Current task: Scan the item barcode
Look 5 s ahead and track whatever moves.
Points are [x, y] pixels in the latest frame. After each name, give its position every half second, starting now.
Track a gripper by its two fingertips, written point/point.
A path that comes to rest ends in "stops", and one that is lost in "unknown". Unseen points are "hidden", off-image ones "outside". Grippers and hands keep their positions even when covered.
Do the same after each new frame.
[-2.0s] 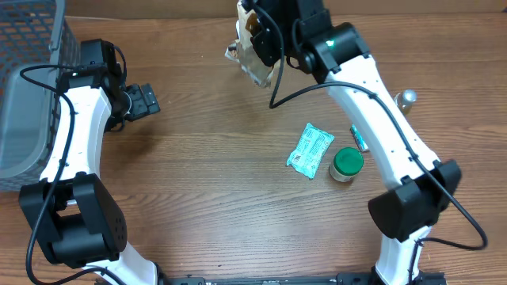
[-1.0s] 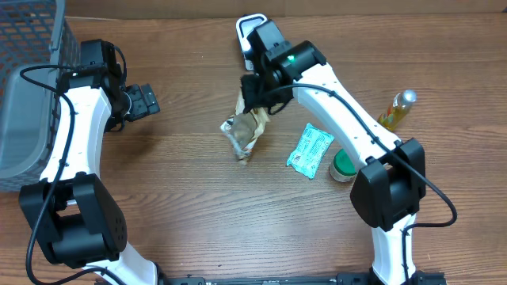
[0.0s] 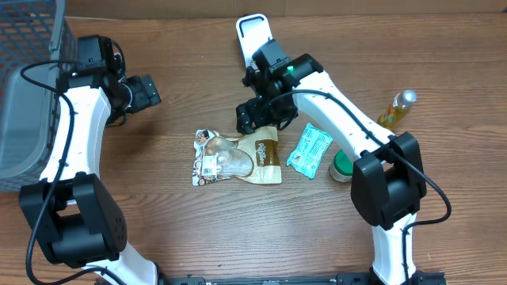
beige and brown snack pouch: [237, 158] [237, 161] [236, 164] [235, 168] [235, 162] [240, 121] hidden hidden hidden hidden [263, 66]
robot's left gripper: [126, 112]/[156, 97] [196, 156]/[196, 156] [200, 169]/[201, 168] [201, 169]/[202, 169] [198, 168]/[206, 166] [158, 102]/[190, 89] [143, 103]/[175, 87] stops
robot's right gripper: [242, 129]/[271, 119] [244, 137]/[267, 127] [239, 149]/[258, 145] [236, 155]/[247, 155] [235, 161]/[240, 161] [235, 100]/[240, 97] [249, 23]/[254, 18] [259, 28]/[263, 24] [255, 39]/[259, 35] [248, 42]/[251, 38] [252, 58]/[256, 56]

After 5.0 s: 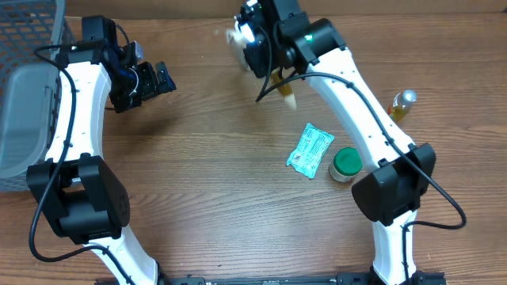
beige and brown snack pouch: [263, 66] [251, 152] [244, 173] stops
robot's right gripper: [252, 58]/[256, 56] [247, 117]/[277, 105] [255, 115]/[287, 100] [255, 115]/[287, 100] [255, 115]/[287, 100] [266, 99]/[303, 77] [290, 104]/[332, 74] [342, 146]/[393, 101] [412, 253]/[464, 195] [421, 268]/[476, 215] [433, 281]/[492, 230]

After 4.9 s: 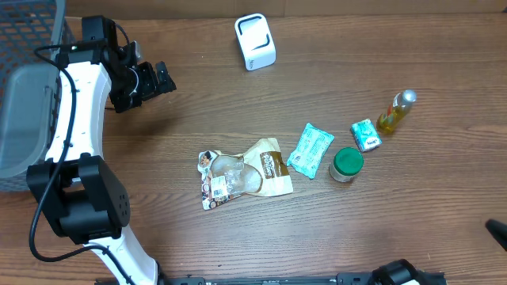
robot's right gripper: [426, 271]/[485, 220] outside outside outside outside outside [371, 200]/[427, 169] [357, 180]/[412, 153] [355, 180]/[410, 153] [337, 174]/[382, 150] [333, 173]/[373, 156]

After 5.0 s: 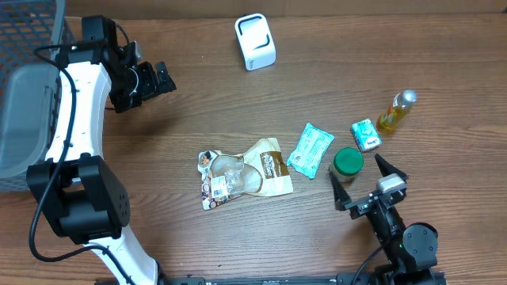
robot's left gripper: [143, 103]/[175, 87] [143, 103]/[175, 87] [143, 103]/[175, 87] [143, 103]/[175, 87] [102, 75]/[147, 62] [79, 148]/[137, 142] [100, 214]/[151, 203] [94, 198]/[144, 190] [54, 172]/[120, 175] [76, 166]/[132, 165] [108, 166]/[150, 156]

